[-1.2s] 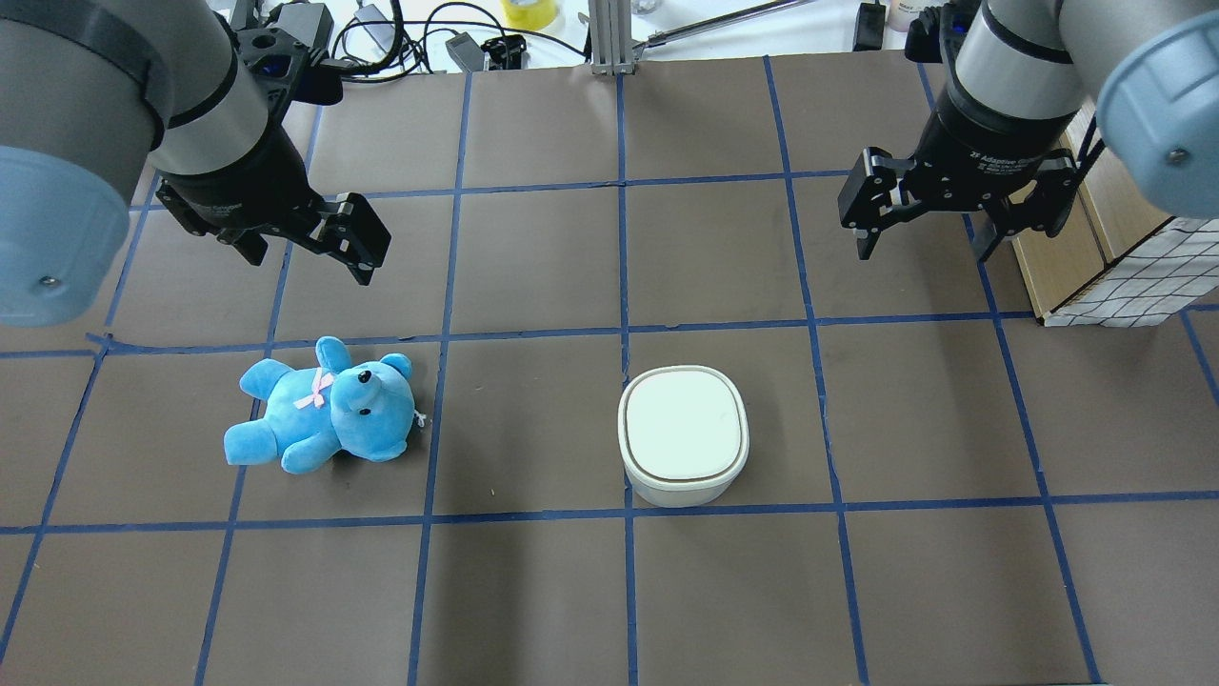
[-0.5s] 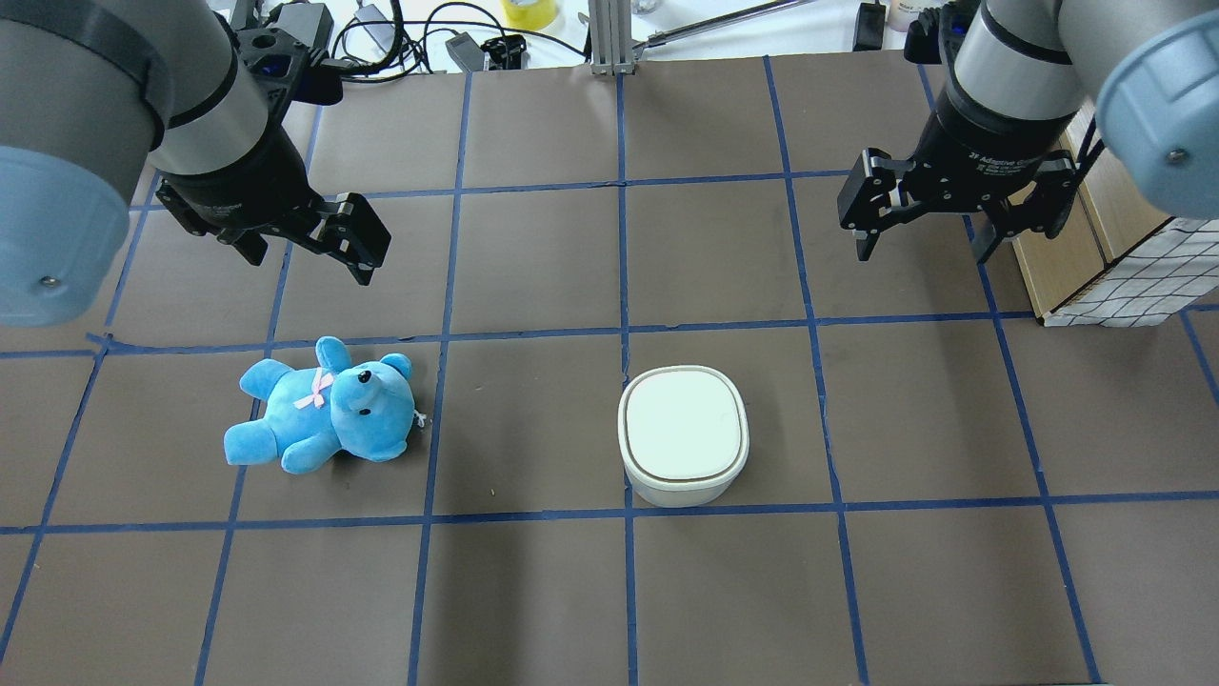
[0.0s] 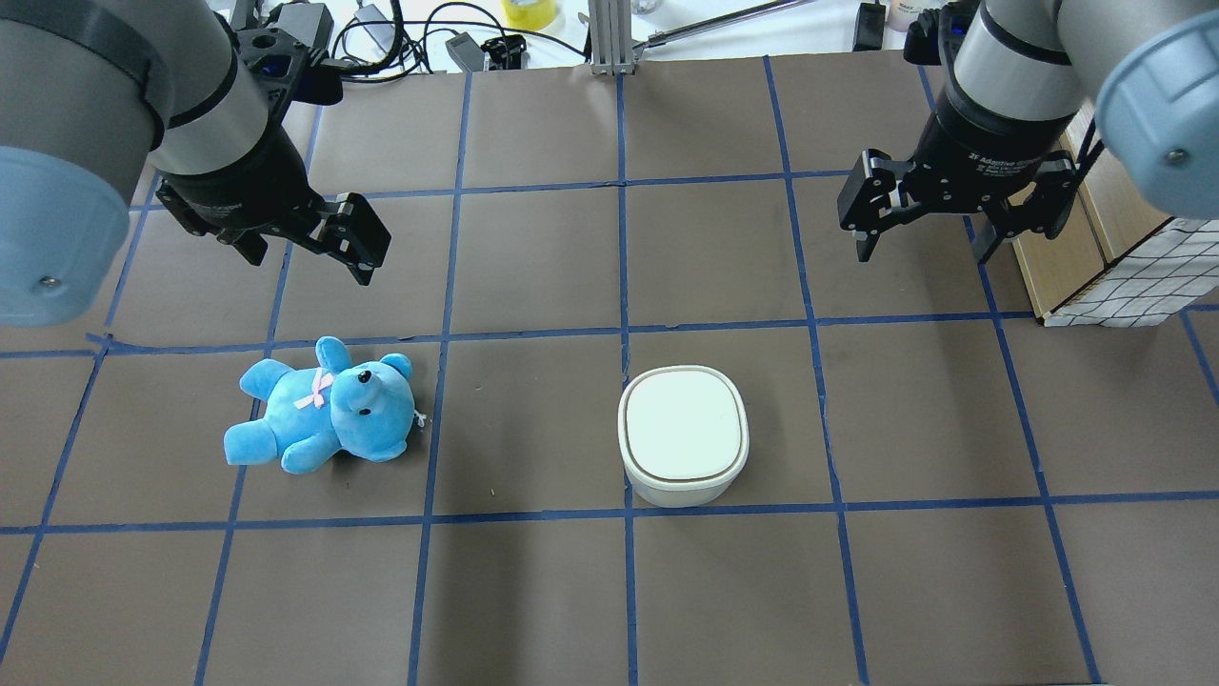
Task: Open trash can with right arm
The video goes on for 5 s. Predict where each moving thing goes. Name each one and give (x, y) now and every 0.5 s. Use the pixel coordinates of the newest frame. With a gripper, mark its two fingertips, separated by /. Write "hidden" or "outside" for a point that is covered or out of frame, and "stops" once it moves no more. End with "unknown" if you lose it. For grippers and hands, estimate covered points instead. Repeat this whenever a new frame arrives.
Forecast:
robot's right gripper: (867, 254)/(975, 257) (865, 256)/(973, 259) (860, 257)/(966, 260) (855, 263)/(958, 267) (852, 273)/(951, 278) (846, 285)/(933, 289) (815, 326)/(833, 328) (781, 362)/(782, 362) (746, 387)/(747, 387) (733, 407)/(734, 407) (730, 422)/(730, 422)

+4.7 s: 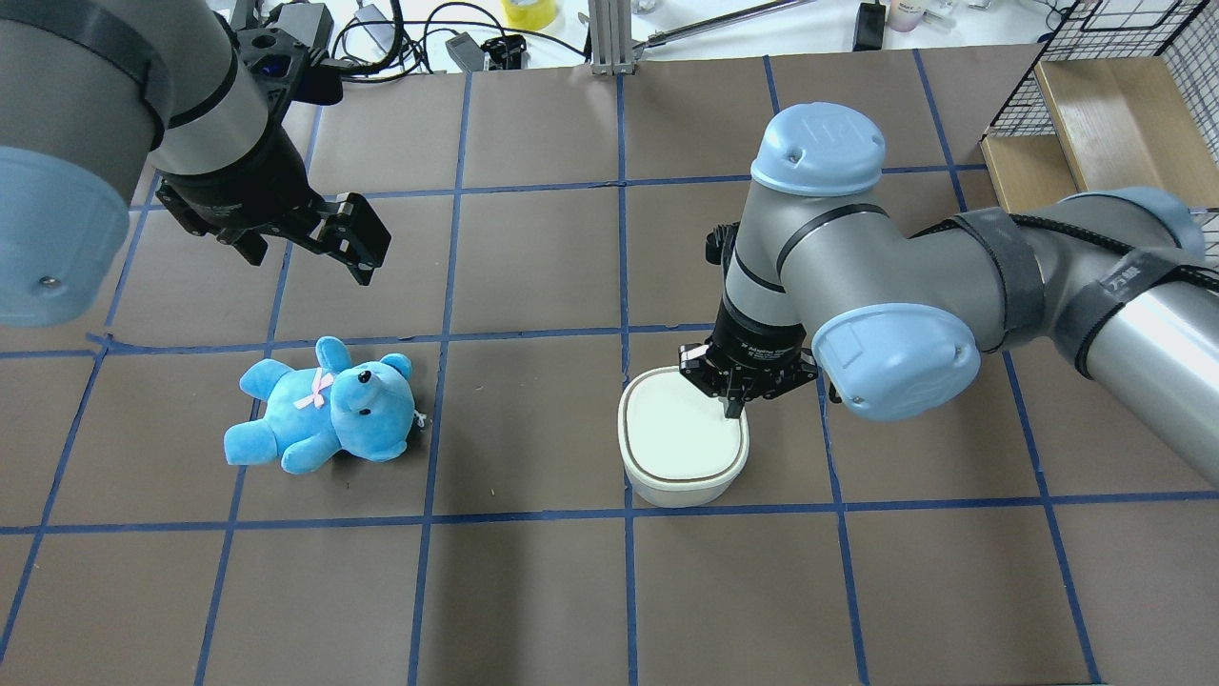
robot's right gripper: (733, 412)/(733, 412) (728, 424)/(729, 424) (726, 404)/(726, 404) (727, 343)/(733, 344) (726, 288)/(802, 291) (786, 241)/(884, 242) (862, 227)/(967, 224) (874, 228)/(980, 225) (876, 229)/(982, 226) (882, 233)/(991, 230) (884, 235)/(993, 232)

